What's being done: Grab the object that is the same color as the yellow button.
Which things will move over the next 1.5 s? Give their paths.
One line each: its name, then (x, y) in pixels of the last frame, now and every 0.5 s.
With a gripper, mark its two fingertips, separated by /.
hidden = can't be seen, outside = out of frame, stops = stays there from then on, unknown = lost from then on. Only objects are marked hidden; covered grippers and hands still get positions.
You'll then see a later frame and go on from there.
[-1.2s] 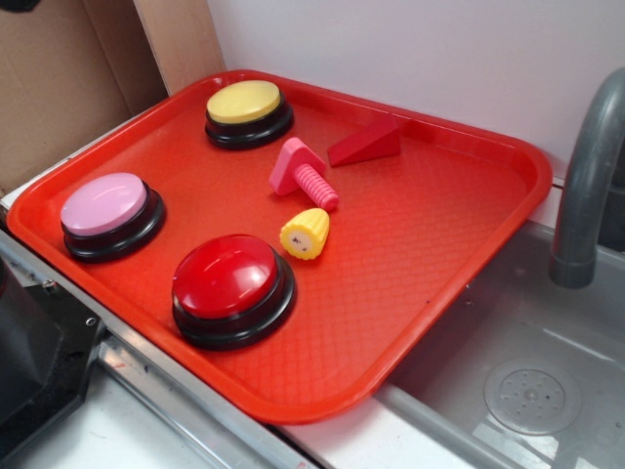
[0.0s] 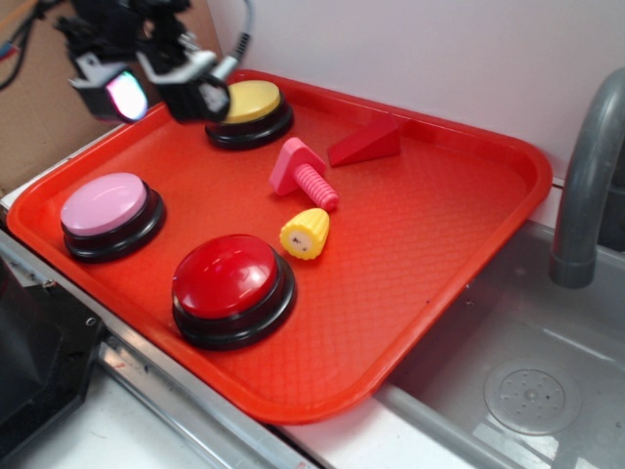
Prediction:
robot's right gripper: (146, 122)/(212, 119) (245, 203)/(319, 200) (286, 231)/(360, 229) (311, 235)/(369, 235)

